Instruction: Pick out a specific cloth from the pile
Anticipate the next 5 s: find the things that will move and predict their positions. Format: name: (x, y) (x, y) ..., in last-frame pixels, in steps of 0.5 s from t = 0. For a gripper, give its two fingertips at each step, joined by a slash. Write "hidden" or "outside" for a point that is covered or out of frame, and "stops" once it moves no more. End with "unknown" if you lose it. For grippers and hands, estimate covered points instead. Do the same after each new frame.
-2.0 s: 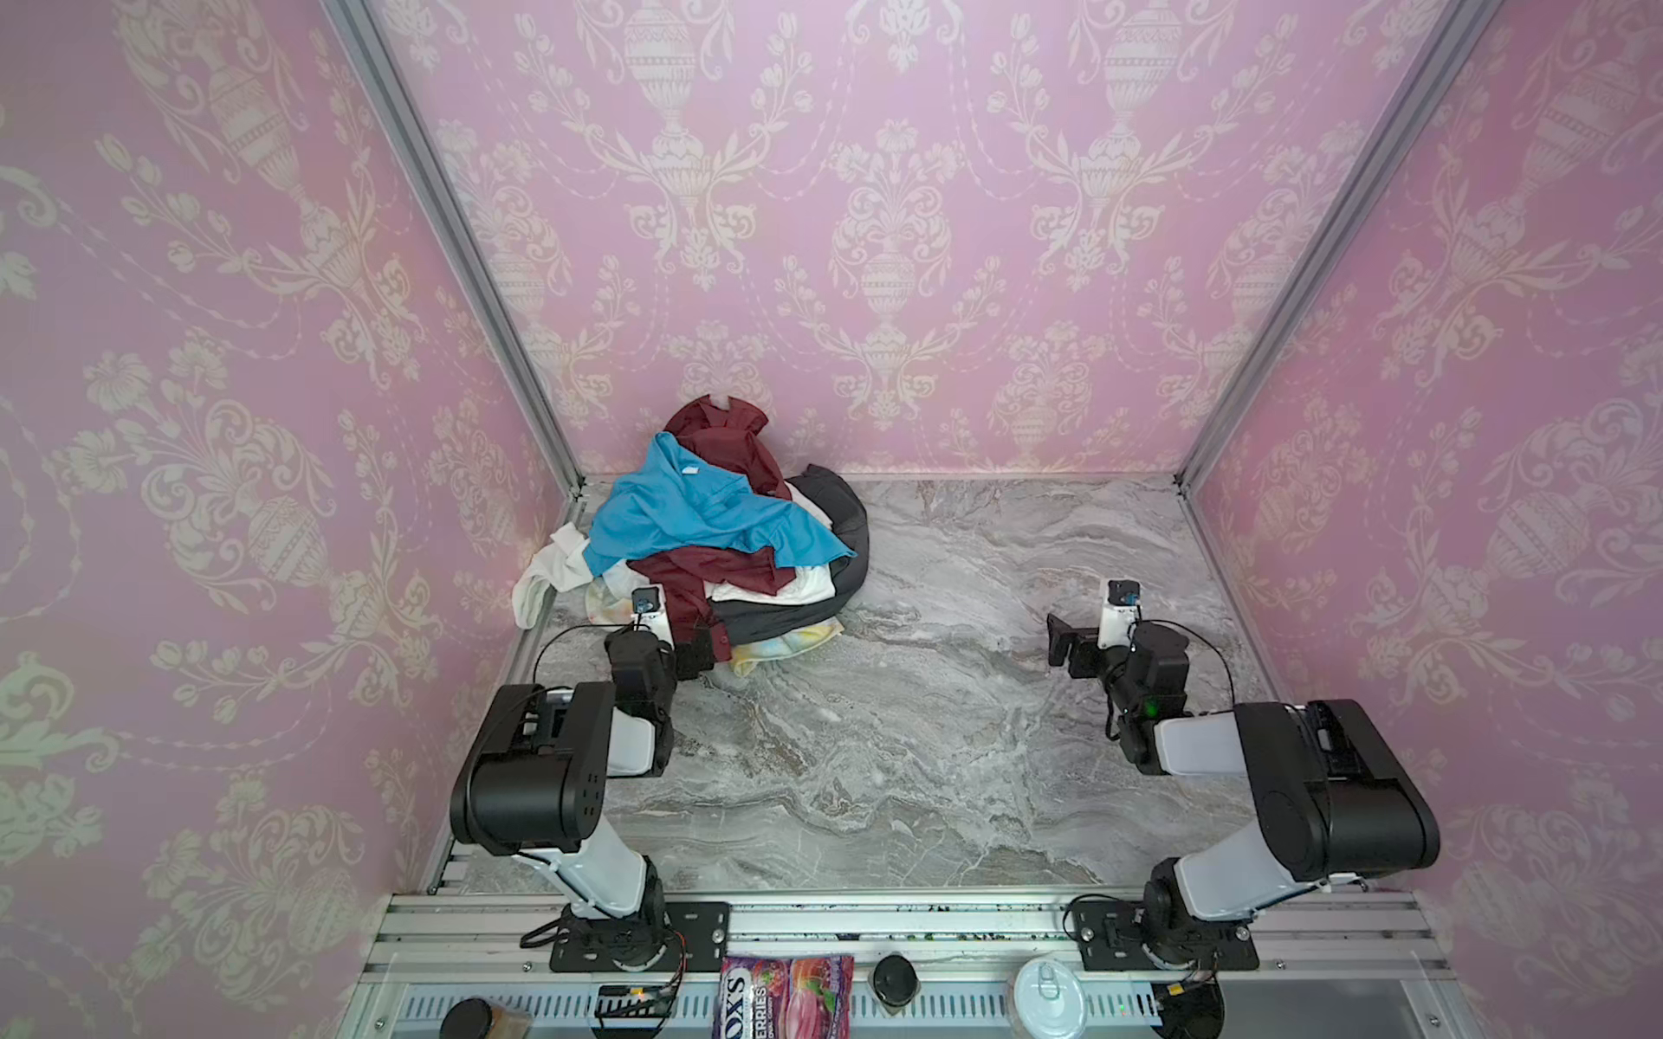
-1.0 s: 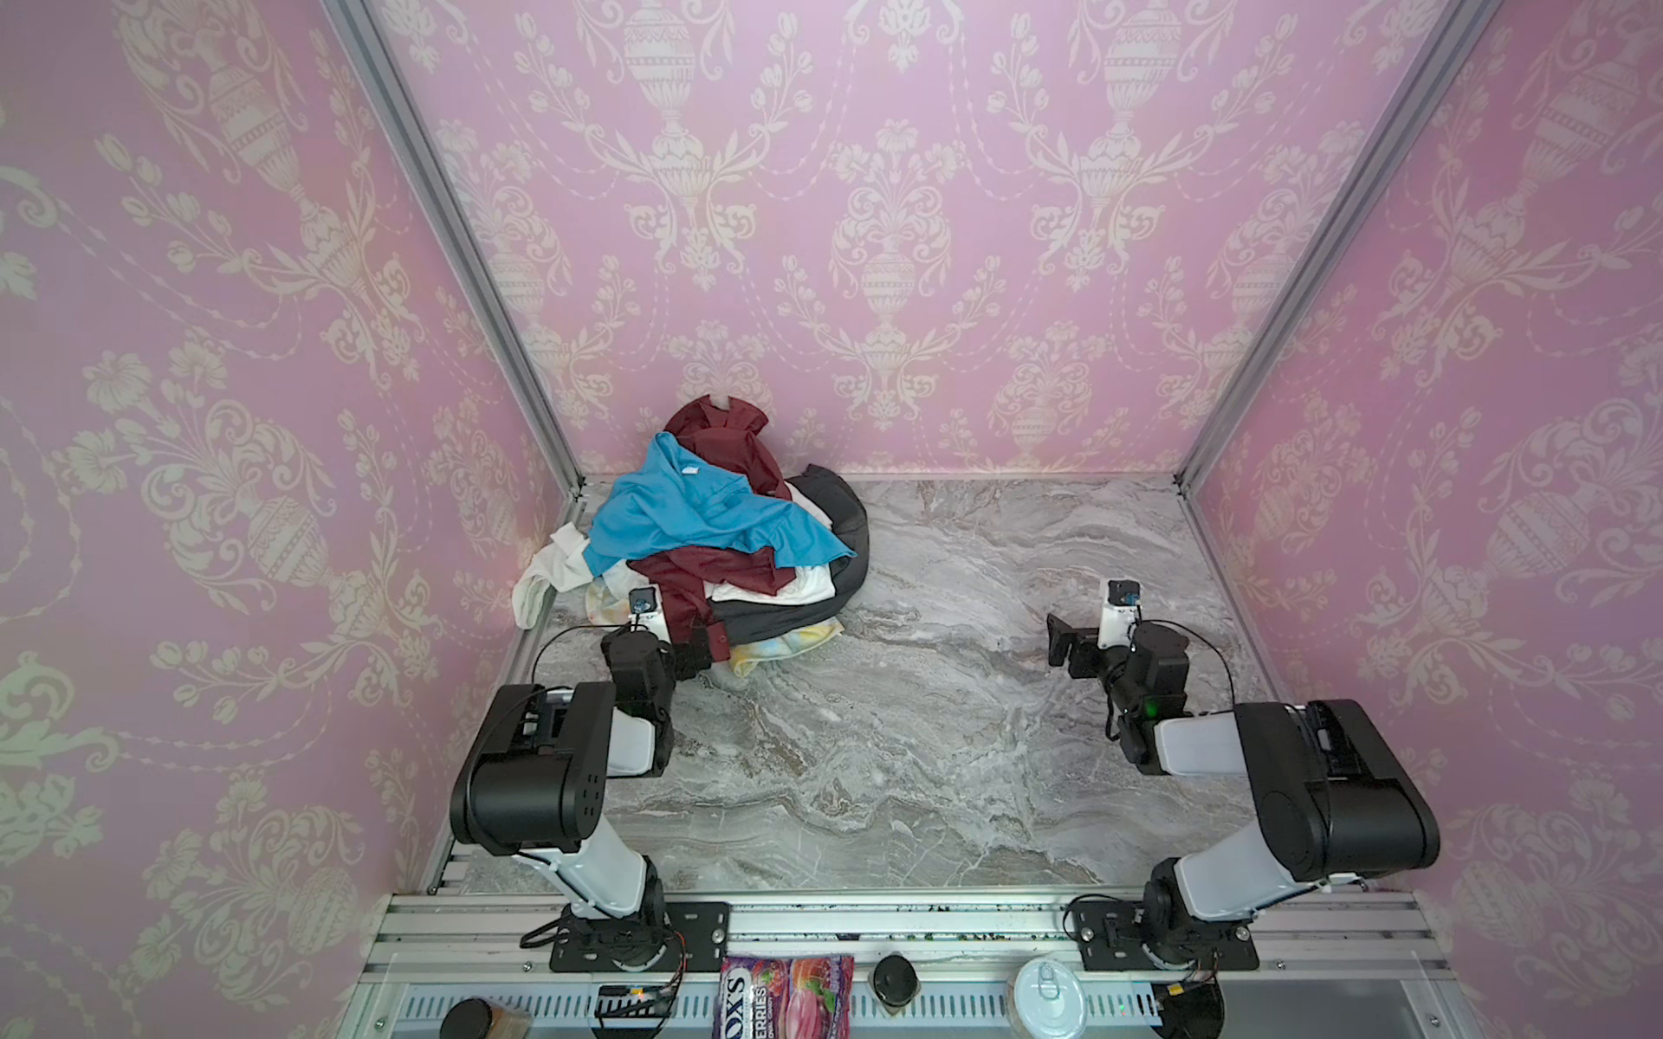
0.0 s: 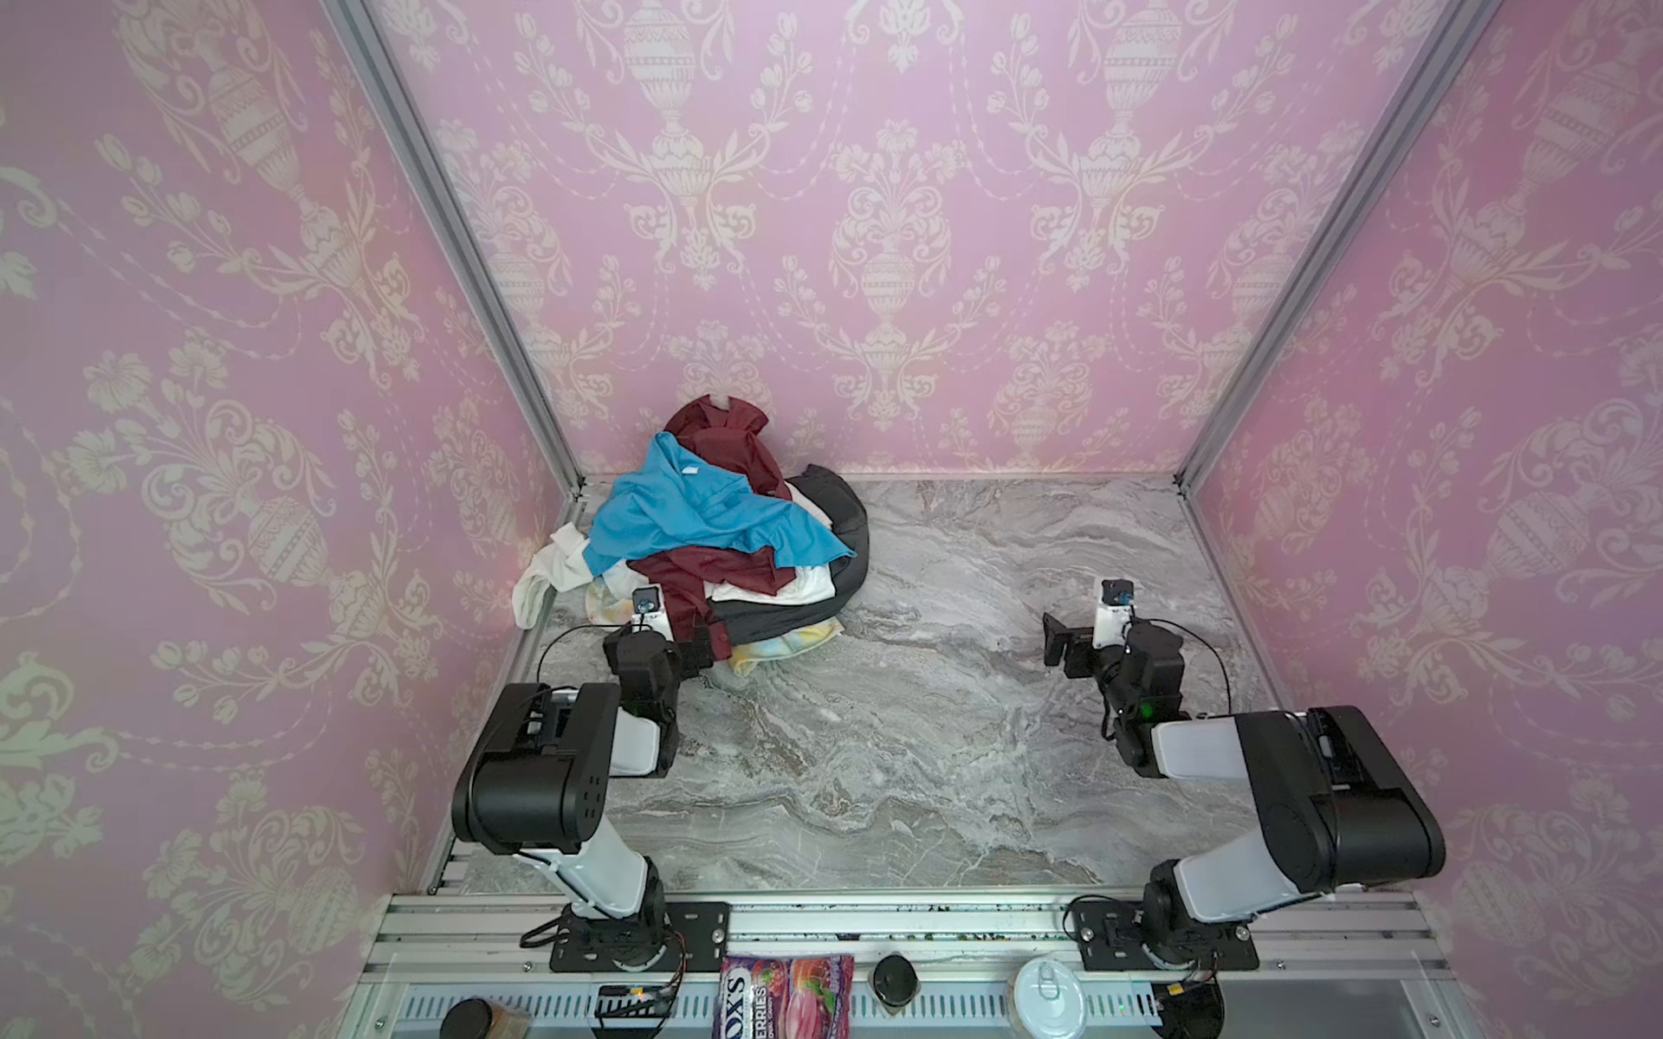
robot's left gripper: (633, 626)/(696, 618) (627, 615)/(692, 607) (610, 577)/(675, 564) (695, 572)/(743, 572) (785, 602)/(824, 613) (807, 589)/(843, 601) (814, 586)/(847, 597) (810, 591)/(825, 595) (813, 581)/(814, 581) (808, 566)/(812, 567) (804, 561)/(806, 561)
robot's right gripper: (1046, 616)/(1106, 612) (1048, 612)/(1114, 609) (1069, 596)/(1139, 599) (1050, 594)/(1115, 595) (1042, 597)/(1104, 597) stops

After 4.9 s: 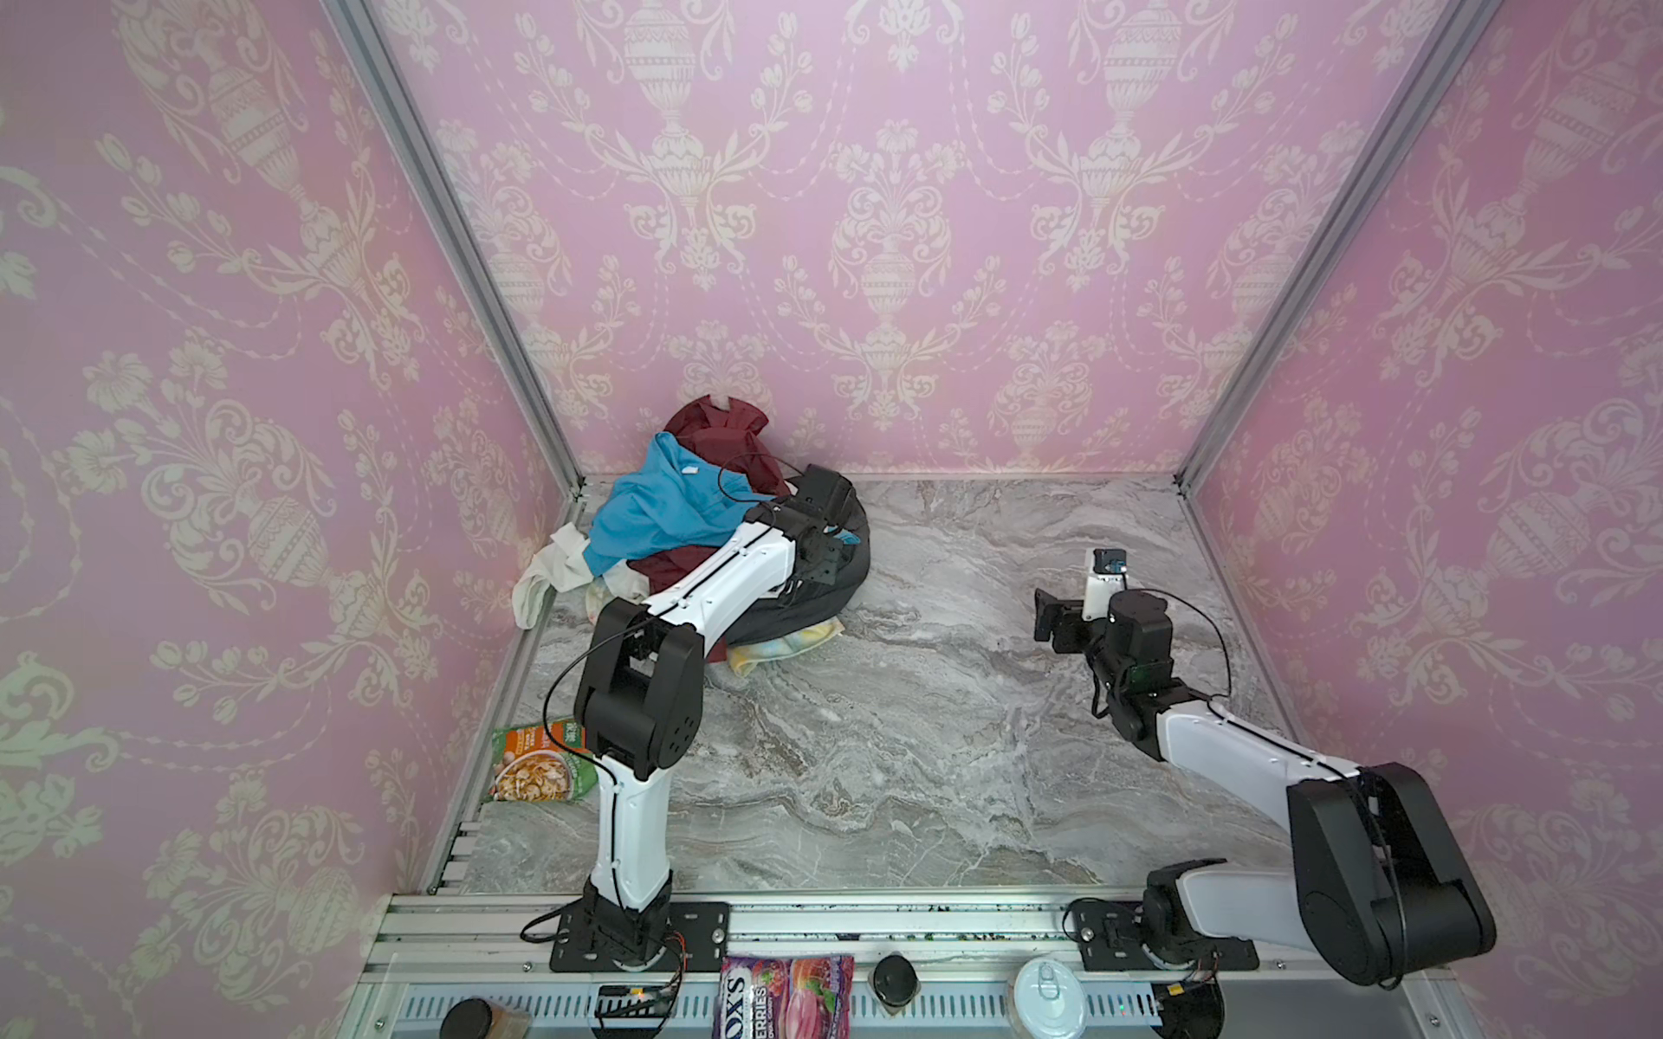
white shirt: (681, 561) (691, 544) (722, 514) (720, 510) (718, 506) (723, 488) (760, 442) (768, 442) (780, 441) (808, 437) (843, 439)
blue shirt: (699, 509) (680, 494) (644, 494) hidden hidden hidden hidden hidden (652, 505) (671, 498) (676, 494)
maroon shirt: (715, 517) (702, 521) (686, 548) (684, 548) (682, 548) (681, 539) (687, 522) (694, 522) stops
robot's left gripper: (804, 562)/(805, 562) (798, 476)/(799, 477) (775, 365)/(777, 365) (810, 345)/(812, 345) (814, 386)/(816, 386) (714, 409)/(716, 409) (663, 459)/(711, 439) (710, 476)/(763, 465) (734, 447)/(793, 459) (819, 421)/(820, 422) (815, 352)/(817, 353)
robot's right gripper: (1037, 592)/(1098, 592) (999, 597)/(1058, 587) (934, 547)/(993, 529) (816, 537)/(869, 507) (728, 516)/(767, 501) (752, 488)/(754, 488) (749, 352)/(751, 351) (756, 354)/(757, 354) (782, 337)/(784, 337) (820, 361)/(821, 361) (885, 428)/(886, 428)

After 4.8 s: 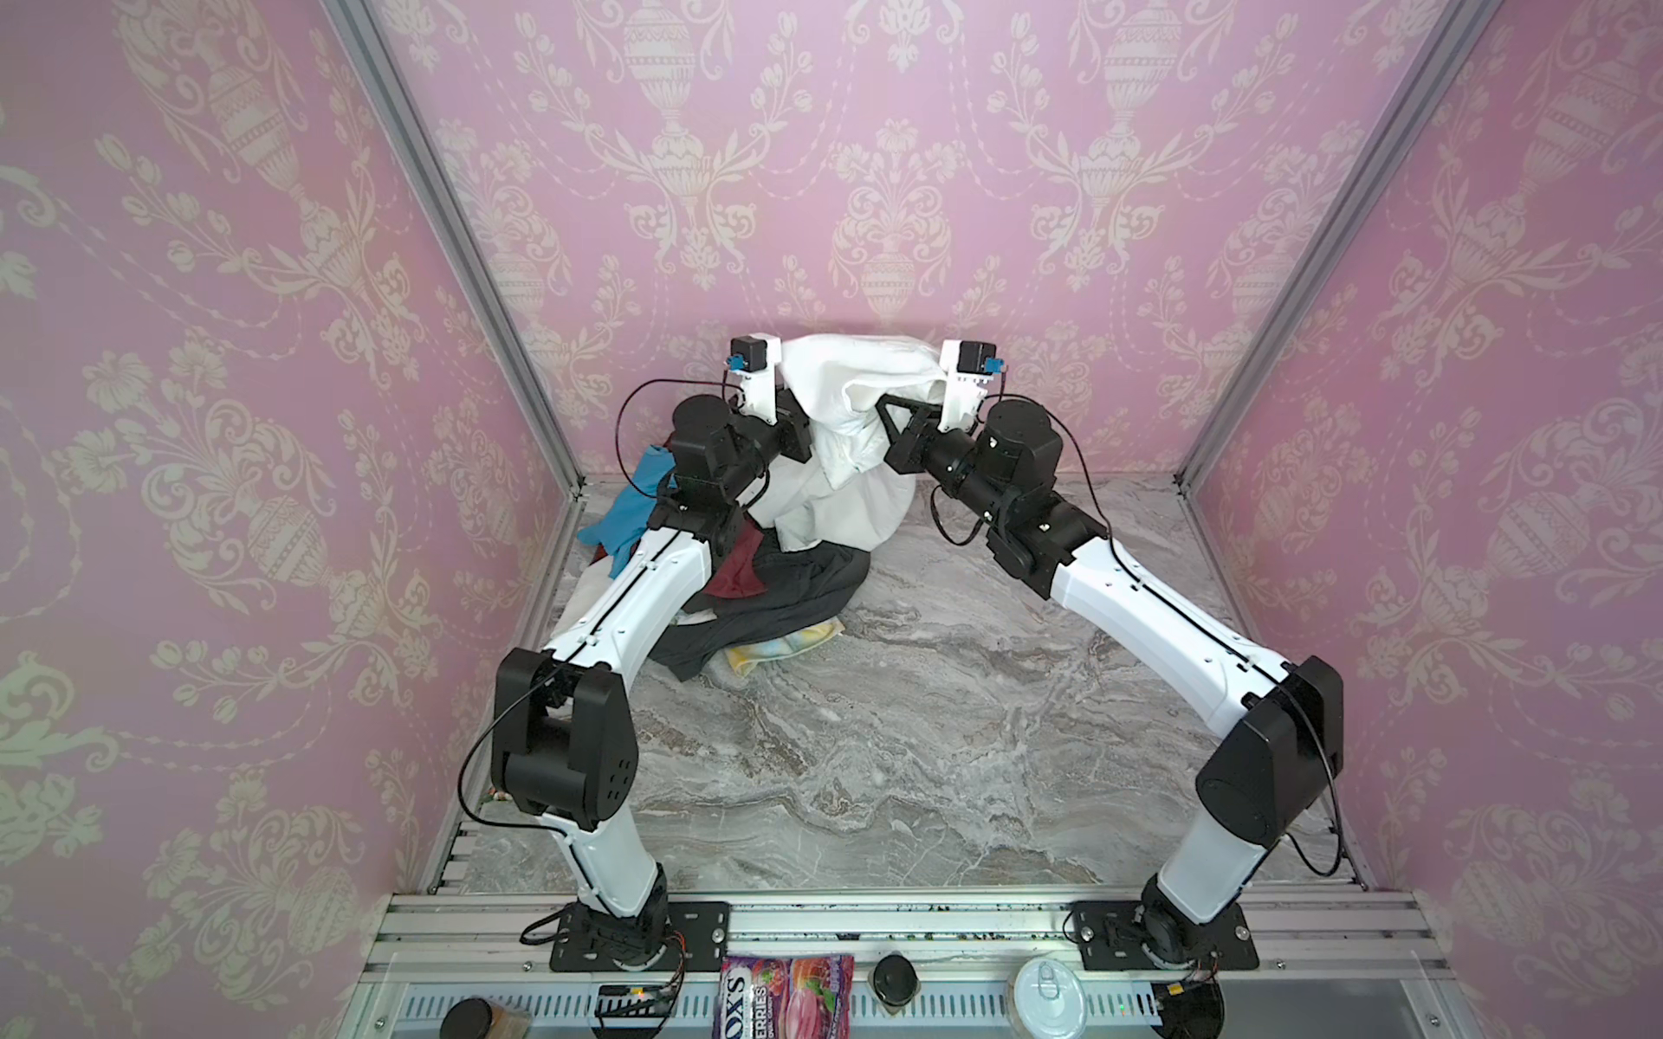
white shirt: (842, 439) (846, 439) (851, 453) (855, 469) (851, 482) (844, 497) (876, 469) (954, 408) (1068, 381) (1169, 409) (1160, 500)
robot's left gripper: (817, 381)/(819, 382) (834, 333)/(836, 334) (872, 322)/(874, 323) (862, 298)/(864, 298) (883, 303)/(885, 303) (915, 370)/(916, 370) (834, 393)/(840, 393) (786, 444)/(835, 438) (787, 474)/(836, 469) (793, 482)/(841, 476) (803, 491)/(851, 485)
robot's right gripper: (877, 398)/(878, 398) (875, 426)/(877, 425) (858, 433)/(876, 425) (870, 556)/(916, 530) (838, 532)/(884, 498) (809, 443)/(845, 427) (864, 407)/(866, 407) (972, 343)/(973, 344) (1101, 301)/(1102, 302) (1212, 328)/(1212, 330) (1175, 476)/(1176, 477)

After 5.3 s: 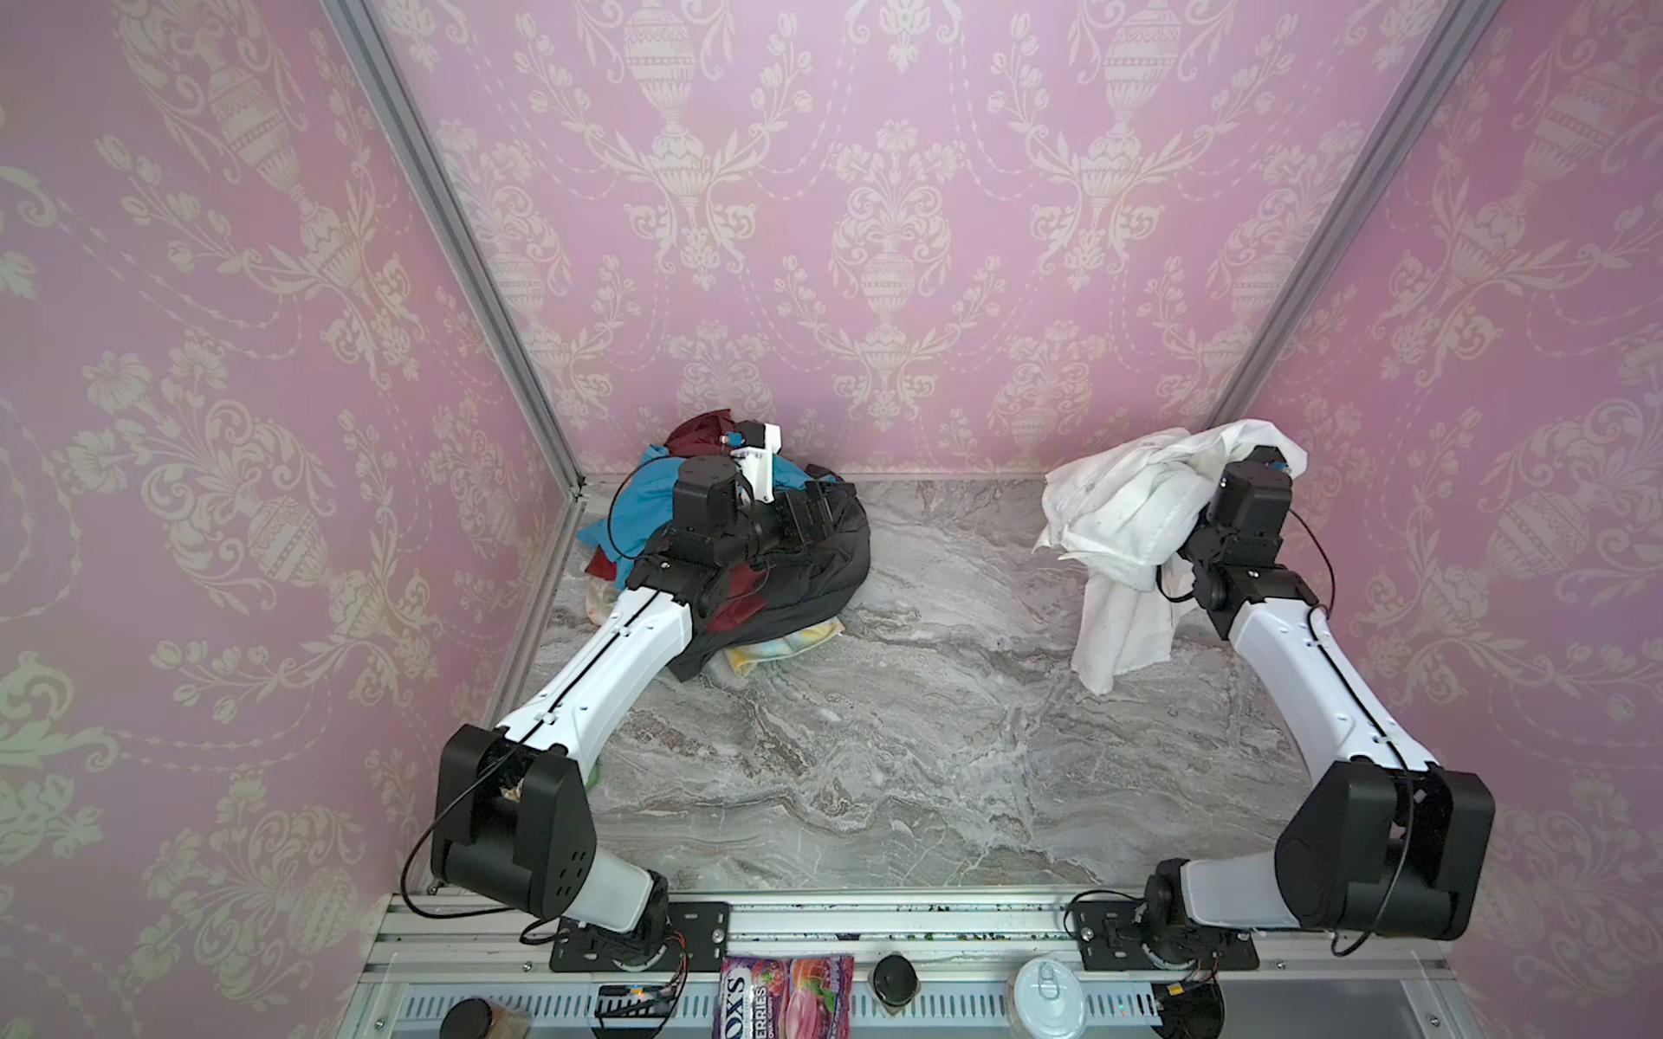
white shirt: (1143, 527) (1082, 495) (1061, 476) (1091, 506) (1120, 567) (1106, 586) stops
robot's left gripper: (805, 497)/(853, 490) (804, 499)/(853, 494) (802, 496)/(851, 491) (800, 494)/(849, 489) (802, 500)/(850, 495) (802, 503)/(850, 498) (802, 507)/(851, 501) (790, 522)/(843, 515) (737, 521)/(803, 517) (639, 577)/(706, 563) (634, 635)/(698, 625)
robot's right gripper: (1155, 481)/(1156, 482) (1102, 444)/(1102, 445) (1041, 423)/(1042, 424) (1096, 453)/(1097, 454) (1141, 527)/(1142, 528) (1094, 562)/(1096, 563) (1105, 555)/(1107, 555) (1100, 535)/(1148, 554) (1118, 484)/(1181, 511) (1109, 557)/(1176, 570) (1092, 613)/(1156, 623)

